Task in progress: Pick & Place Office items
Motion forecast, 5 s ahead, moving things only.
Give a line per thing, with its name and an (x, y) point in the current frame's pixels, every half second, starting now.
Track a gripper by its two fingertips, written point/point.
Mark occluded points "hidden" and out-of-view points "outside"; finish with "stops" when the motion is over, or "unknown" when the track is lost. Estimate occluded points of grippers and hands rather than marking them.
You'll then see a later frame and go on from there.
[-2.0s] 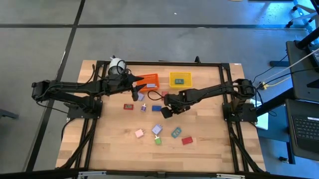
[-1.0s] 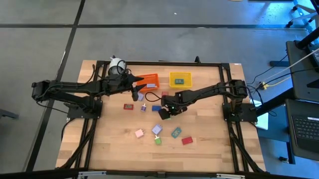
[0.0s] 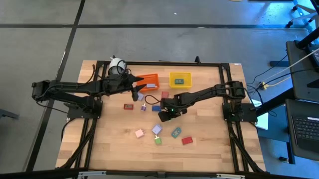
green plug charger: hidden hidden hidden hidden hidden (166, 87) (167, 83) (166, 77) (164, 74) (160, 73) (157, 75)
robot's left gripper: (144, 79)/(146, 84) (144, 79)/(146, 84) (144, 79)/(146, 84) (143, 79)/(146, 83) (137, 74)/(140, 79) (133, 85)/(134, 91) (131, 87)/(132, 93) (131, 86)/(132, 91) (131, 85)/(133, 91) (131, 79)/(134, 84) (134, 69)/(137, 74)
robot's right gripper: (166, 121)/(171, 119) (165, 121)/(169, 119) (163, 115)/(166, 113) (162, 101)/(166, 99) (164, 94)/(168, 92) (164, 89)/(168, 86) (166, 84)/(169, 81) (164, 78)/(167, 75) (160, 75)/(163, 72) (157, 76)/(160, 73) (155, 78)/(157, 75)

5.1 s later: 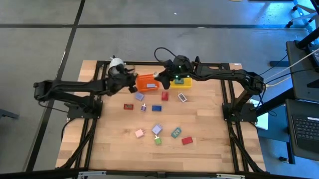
green plug charger: (156, 75) (155, 76) (154, 77) (153, 78) (152, 78) (151, 79) (151, 80) stops
robot's left gripper: (135, 69)/(138, 74) (145, 69)/(147, 74) (148, 75)/(150, 81) (149, 74)/(151, 82) (148, 73)/(151, 81) (148, 74)/(151, 81) (150, 75)/(152, 83) (151, 77)/(153, 85) stops
robot's right gripper: (154, 79)/(156, 76) (152, 81)/(153, 78) (152, 80)/(152, 78) (151, 81)/(152, 78) (150, 83)/(150, 80) (150, 83)/(150, 81) stops

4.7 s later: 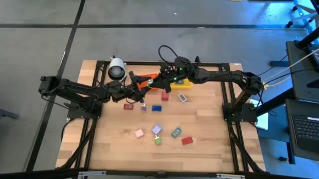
green plug charger: (150, 82) (150, 81) (149, 79) (148, 78) (146, 78) (144, 79) (143, 80) (142, 82) (141, 83) stops
robot's left gripper: (151, 78)/(153, 85) (151, 77)/(153, 84) (149, 74)/(152, 81) (148, 70)/(150, 77) (147, 73)/(149, 80) (145, 74)/(147, 81) (143, 78)/(145, 84) (143, 77)/(144, 84) (141, 79)/(142, 85) stops
robot's right gripper: (149, 86)/(149, 83) (149, 84)/(149, 81) (148, 82)/(149, 79) (149, 77)/(150, 74) (151, 69)/(153, 66) (152, 72)/(156, 67) (152, 75)/(156, 70) (150, 83)/(154, 77) (149, 89)/(152, 82) stops

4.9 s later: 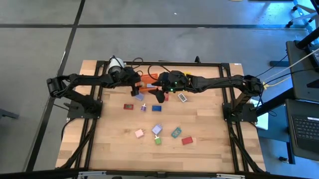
robot's left gripper: (140, 78)/(142, 85) (143, 76)/(146, 84) (143, 72)/(144, 78) (139, 90)/(139, 98) (144, 98)/(143, 105) (144, 102)/(143, 109) (148, 106)/(148, 113) (151, 105)/(151, 111) stops
robot's right gripper: (148, 91)/(152, 84) (148, 91)/(152, 84) (154, 82)/(158, 76) (164, 85)/(167, 79) (167, 87)/(171, 82) (168, 88)/(172, 83) (167, 90)/(171, 84) (166, 92)/(170, 86) (166, 92)/(170, 86) (174, 85)/(179, 79) (178, 87)/(182, 82)

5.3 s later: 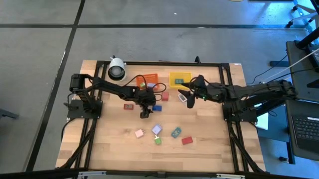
blue eraser: (157, 108) (156, 106) (157, 106) (157, 106) (158, 106) (160, 105) (163, 110) (164, 103) stops
robot's left gripper: (153, 106)/(153, 112) (153, 104)/(153, 110) (153, 104)/(153, 110) (154, 105)/(154, 111) (154, 106)/(154, 110) (158, 104)/(158, 108) (162, 109)/(160, 113) (162, 102)/(160, 106) stops
robot's right gripper: (178, 90)/(182, 84) (178, 92)/(181, 86) (178, 93)/(181, 87) (178, 93)/(180, 87) (178, 94)/(180, 88) (179, 93)/(182, 87) (182, 91)/(186, 84) (179, 93)/(182, 86) (176, 101)/(178, 91) (173, 106)/(174, 96) (170, 106)/(171, 96)

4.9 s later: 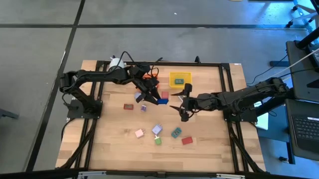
blue eraser: (163, 101) (163, 102) (163, 102) (162, 103) (162, 102) (162, 98) (161, 95) (163, 89) (166, 83) (172, 78) (177, 77)
robot's left gripper: (161, 101)/(158, 104) (161, 102)/(159, 104) (161, 102)/(158, 105) (160, 104)/(158, 106) (161, 103)/(158, 106) (162, 100)/(159, 103) (160, 99)/(158, 103) (157, 98)/(155, 104) (150, 90)/(149, 97) (148, 87)/(148, 94) (148, 85)/(148, 92)
robot's right gripper: (170, 106)/(171, 95) (166, 109)/(167, 98) (164, 109)/(165, 100) (165, 104)/(165, 101) (165, 102)/(165, 99) (165, 98)/(165, 96) (165, 95)/(165, 93) (167, 90)/(167, 87) (169, 83)/(170, 81) (174, 78)/(175, 76) (179, 77)/(180, 76)

